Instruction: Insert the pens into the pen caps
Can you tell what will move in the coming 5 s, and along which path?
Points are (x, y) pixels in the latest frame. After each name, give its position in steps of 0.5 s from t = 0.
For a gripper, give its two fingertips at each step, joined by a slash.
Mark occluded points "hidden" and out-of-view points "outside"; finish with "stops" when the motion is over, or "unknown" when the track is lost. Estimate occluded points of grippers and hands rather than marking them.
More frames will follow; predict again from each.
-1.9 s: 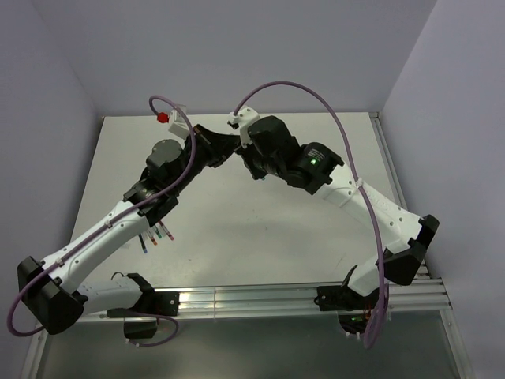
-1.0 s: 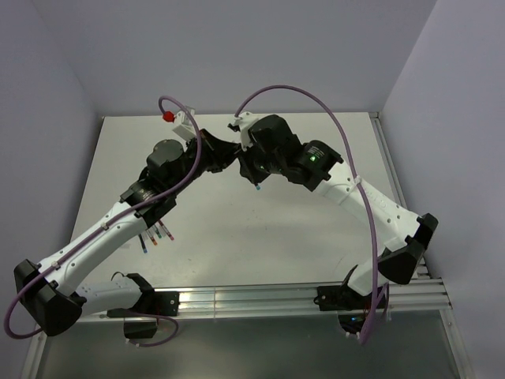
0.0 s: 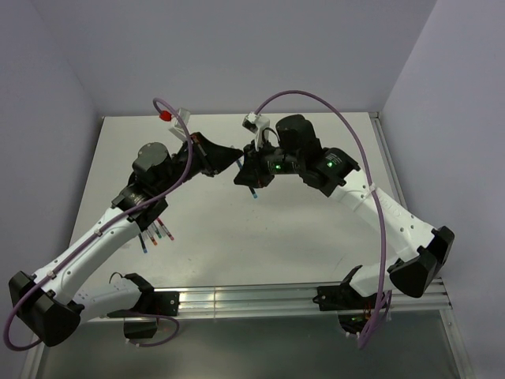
light blue pen: (245, 178) (245, 178) (245, 178) (245, 177) (247, 178) (243, 179) (237, 170) (232, 162) (229, 166) (224, 168) (223, 168)
clear pen cap: (234, 154) (234, 154) (234, 154) (234, 154) (236, 155) hidden hidden hidden (228, 155) stops
robot's left gripper: (241, 153)/(242, 153) (239, 152)/(240, 152) (239, 153)/(240, 153) (239, 152)/(241, 152) (240, 157)/(242, 157) (236, 159)/(238, 159) (231, 153)/(234, 152) (229, 144)/(232, 144) (227, 148)/(230, 148) (223, 150)/(229, 150) (200, 153)/(209, 150)
robot's right gripper: (235, 178)/(236, 177) (234, 178)/(235, 177) (234, 178)/(235, 177) (234, 177)/(235, 177) (234, 171)/(237, 168) (236, 167)/(243, 161) (260, 141)/(272, 136) (266, 142)/(279, 138) stops

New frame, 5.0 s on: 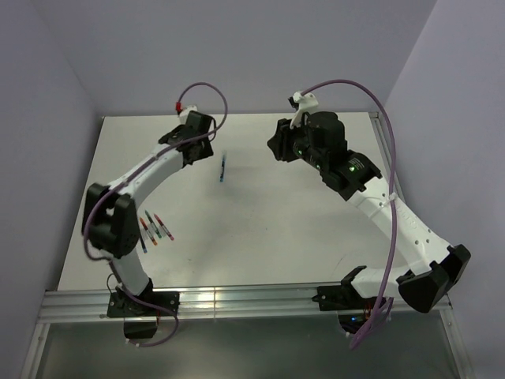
red pen: (164, 227) (164, 227) (164, 227) (164, 227) (164, 227) (166, 223) (177, 198) (200, 161) (219, 158) (227, 159) (229, 158)
robot's left gripper: (196, 154)/(205, 151) (149, 195)/(160, 187) (148, 211)/(157, 204) (153, 218)/(161, 212) (154, 219)/(160, 214) (156, 218)/(157, 217) (163, 187)/(164, 187) (198, 146)/(198, 146) (213, 142)/(213, 142) (222, 143)/(222, 143) (223, 142)/(223, 142)
robot's right gripper: (269, 142)/(276, 140) (265, 150)/(265, 150) (263, 151)/(266, 150) (262, 152)/(265, 151) (262, 152)/(264, 151) (262, 154)/(264, 153) (253, 157)/(259, 155) (231, 161)/(239, 158) (220, 163)/(229, 161) (216, 163)/(224, 162) (217, 164)/(221, 163)

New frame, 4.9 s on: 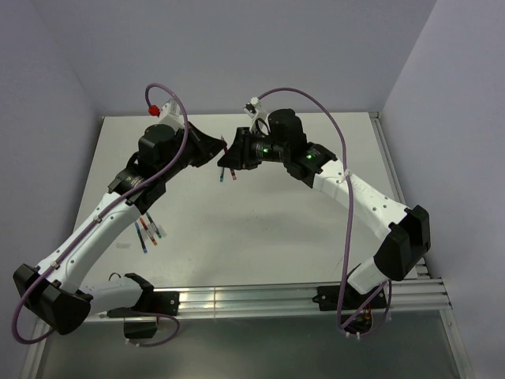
red pen: (229, 158) (228, 158) (230, 159) (238, 166) (242, 169) stops
clear pen cap: (163, 231) (163, 231) (163, 231) (163, 231) (163, 231) (163, 231) (163, 231) (163, 230) (164, 230) (169, 227) (181, 220)
robot's left gripper: (223, 142)/(223, 142) (223, 142)/(223, 142) (210, 144)/(220, 139) (173, 176)/(181, 171) (158, 222)/(163, 217) (158, 221)/(162, 218) (158, 228)/(162, 224) (157, 230)/(161, 227) (158, 231)/(162, 227) (163, 227)/(165, 225) (181, 218)/(183, 217)
robot's right gripper: (217, 164)/(221, 163) (219, 163)/(220, 163) (221, 165)/(222, 164) (232, 173)/(233, 172) (236, 175)/(237, 174) stops

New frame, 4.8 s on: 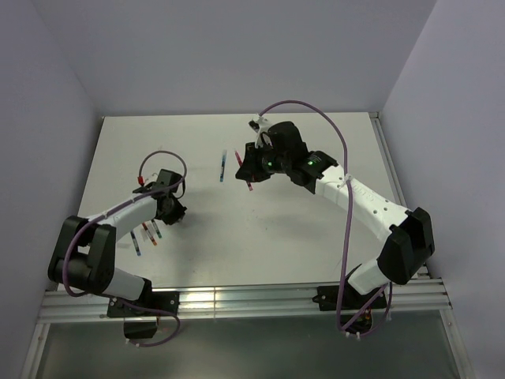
red pen: (243, 171) (243, 171) (243, 171) (243, 171) (241, 172) (237, 176) (234, 180) (237, 178) (243, 171) stops
clear pen cap: (180, 220) (185, 220) (186, 220) (189, 218) (199, 171) (205, 157) (210, 147) (208, 174) (204, 216) hidden hidden
robot's left gripper: (178, 219)/(180, 218) (183, 220)/(187, 216) (183, 219)/(187, 216) (186, 218)/(188, 216) (198, 170)/(200, 168) (203, 153)/(204, 152) (209, 146)/(210, 146) (207, 145)/(208, 145) (196, 225)/(198, 224) (195, 229)/(197, 227) (191, 227)/(197, 221)
robot's right gripper: (237, 176)/(238, 175) (237, 177)/(238, 176) (237, 177)/(238, 176) (237, 177)/(238, 177) (234, 178)/(235, 177) (230, 181)/(231, 180) (226, 187)/(226, 186) (227, 185)/(228, 185) (237, 177)/(238, 176) stops

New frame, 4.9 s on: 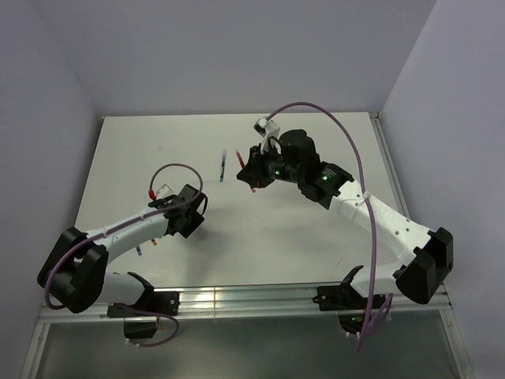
robot's left gripper: (191, 229)/(198, 221) (194, 221)/(196, 220) (198, 228)/(198, 228) (199, 229)/(199, 229) (203, 227)/(203, 227) (208, 224)/(208, 224) (204, 218)/(204, 218) (202, 212)/(202, 212) (199, 211)/(199, 210) (197, 210)/(199, 208) (194, 205)/(198, 202)

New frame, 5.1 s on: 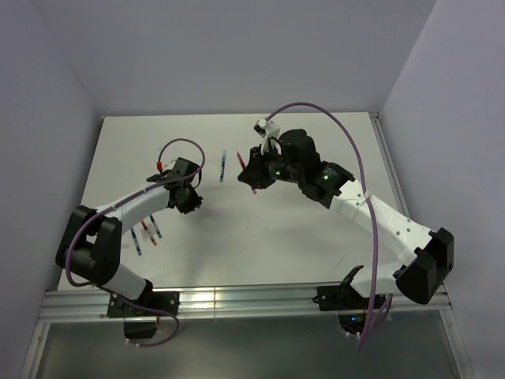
red pen: (246, 171) (246, 171) (246, 171) (246, 171) (246, 172) (245, 172) (240, 171) (237, 171) stops
clear pen cap: (196, 214) (196, 214) (196, 214) (196, 214) (197, 215) (206, 195) (214, 138) (221, 137) (223, 139) stops
robot's left gripper: (193, 208)/(197, 206) (193, 212)/(197, 209) (192, 216)/(196, 213) (193, 216)/(197, 214) (194, 216)/(197, 214) (203, 205)/(205, 204) (215, 134)/(215, 133) (219, 134)/(219, 133) (222, 136)/(222, 136) stops
robot's right gripper: (239, 178)/(240, 177) (239, 177)/(240, 177) (239, 177)/(240, 177) (239, 177)/(240, 177) (238, 178)/(239, 177) (238, 178)/(239, 177) (230, 176)/(231, 176) stops

